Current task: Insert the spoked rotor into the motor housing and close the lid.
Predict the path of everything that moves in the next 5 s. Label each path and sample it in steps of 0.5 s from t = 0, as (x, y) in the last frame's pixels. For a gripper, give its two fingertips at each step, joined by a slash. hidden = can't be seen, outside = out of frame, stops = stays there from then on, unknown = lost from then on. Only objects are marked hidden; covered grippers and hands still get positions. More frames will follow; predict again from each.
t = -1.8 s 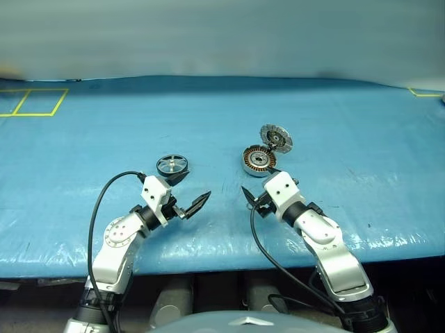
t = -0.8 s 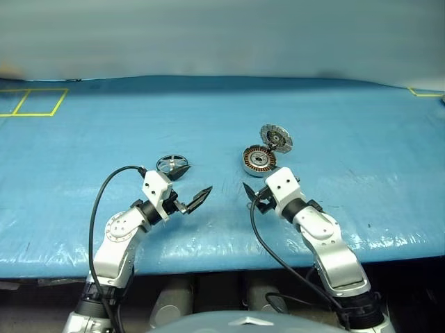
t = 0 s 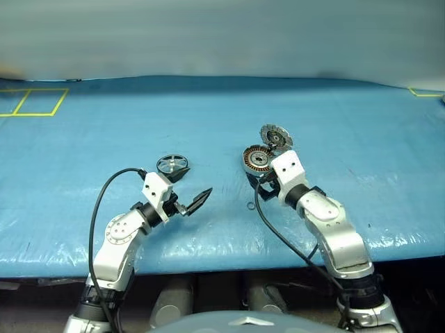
motor housing with hinged lid: (266, 151) (266, 151) (266, 151) (264, 153) (254, 158) (244, 164) (233, 170) (223, 177) stops
left gripper: (191, 168)/(213, 187) (193, 169)/(216, 189) (192, 172)/(215, 191) (195, 177)/(215, 199) (185, 184)/(208, 204) (182, 186)/(205, 204) (180, 187)/(204, 204) (179, 187)/(202, 204) (182, 190)/(205, 208) (186, 187)/(207, 207) (194, 191)/(213, 214)
right gripper: (246, 173)/(272, 153) (238, 176)/(254, 151) (242, 176)/(258, 151) (245, 174)/(259, 153) (237, 178)/(249, 158) (230, 187)/(240, 165) (224, 195)/(232, 172) (218, 204)/(224, 180) (223, 205)/(230, 178) (234, 207)/(247, 188) (242, 210)/(257, 197)

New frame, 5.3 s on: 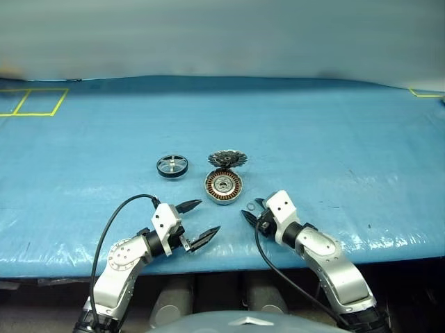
small metal ring: (251, 206) (251, 206) (232, 182) (223, 181) stops
left gripper: (202, 200)/(220, 226) (204, 200)/(222, 226) (192, 188)/(212, 209) (191, 185)/(213, 207) (192, 186)/(214, 208) (194, 186)/(215, 208) (194, 186)/(215, 208) (193, 188)/(214, 210) stops
right gripper: (241, 210)/(254, 199) (246, 207)/(253, 202) (228, 185)/(234, 178) (219, 183)/(225, 177) (219, 183)/(225, 177) (219, 183)/(225, 178) (219, 184)/(225, 177) (219, 185)/(226, 177) (216, 187)/(227, 176) (217, 185)/(225, 177) (218, 183)/(222, 179)

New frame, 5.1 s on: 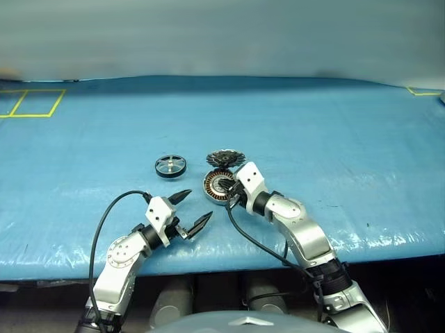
left gripper: (192, 190)/(213, 211) (193, 190)/(214, 212) (193, 189)/(214, 211) (193, 188)/(214, 210) (192, 187)/(214, 208) (182, 173)/(204, 193) (165, 144)/(186, 162) (165, 145)/(182, 163) (164, 152)/(178, 170) (164, 158)/(177, 178) (163, 163)/(174, 181)
right gripper: (218, 182)/(221, 179) (217, 182)/(220, 180) (213, 185)/(216, 183) (210, 187)/(212, 184) (214, 183)/(216, 179) (213, 187)/(215, 184) (225, 201)/(228, 198) (233, 205)/(236, 203) stops

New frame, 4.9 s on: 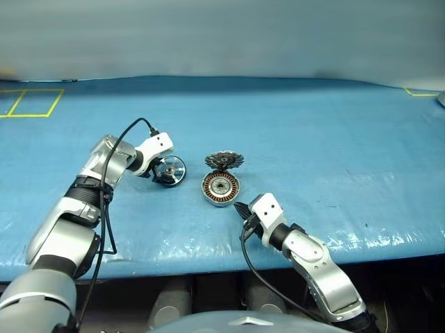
spoked rotor: (170, 171) (176, 176) (172, 178) (169, 182) (165, 186) stops
left gripper: (163, 162)/(174, 180) (166, 166)/(175, 185) (163, 169)/(172, 187) (160, 170)/(169, 191) (159, 170)/(166, 194) (163, 165)/(162, 191) (165, 166)/(158, 194) (165, 172)/(157, 199) (167, 174)/(160, 200) (169, 173)/(163, 200) (165, 168)/(159, 196)
right gripper: (234, 204)/(236, 202) (234, 206)/(236, 204) (233, 206)/(235, 204) (232, 207)/(234, 204) (231, 210)/(233, 208) stops

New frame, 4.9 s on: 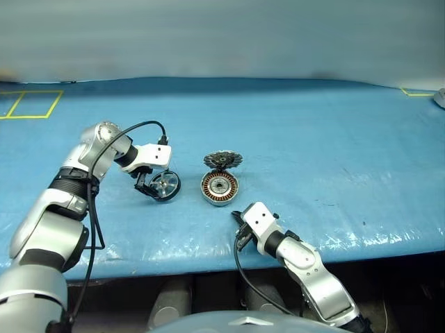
spoked rotor: (164, 186) (165, 186) (166, 187) (167, 187) (166, 189) (175, 191) (187, 195) stops
left gripper: (165, 168)/(159, 196) (167, 170)/(161, 195) (170, 174)/(163, 194) (172, 177)/(165, 194) (168, 181)/(163, 198) (181, 180)/(179, 197) (197, 179)/(196, 196) (193, 180)/(191, 197) (191, 183)/(188, 200) (190, 186)/(187, 202) (188, 187)/(186, 201)

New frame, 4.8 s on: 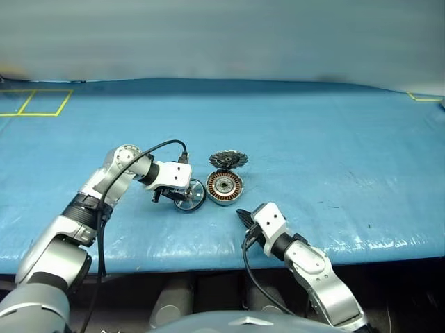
spoked rotor: (189, 195) (187, 198) (204, 191) (219, 185) (220, 182) (221, 180) (222, 180) (228, 182) stops
left gripper: (189, 186)/(186, 200) (186, 189)/(185, 202) (201, 183)/(202, 196) (215, 178)/(219, 190) (216, 175)/(219, 187) (217, 172)/(220, 184) (218, 173)/(221, 186) (219, 174)/(220, 196) (219, 163)/(224, 185) (223, 168)/(228, 189) (228, 172)/(232, 193)

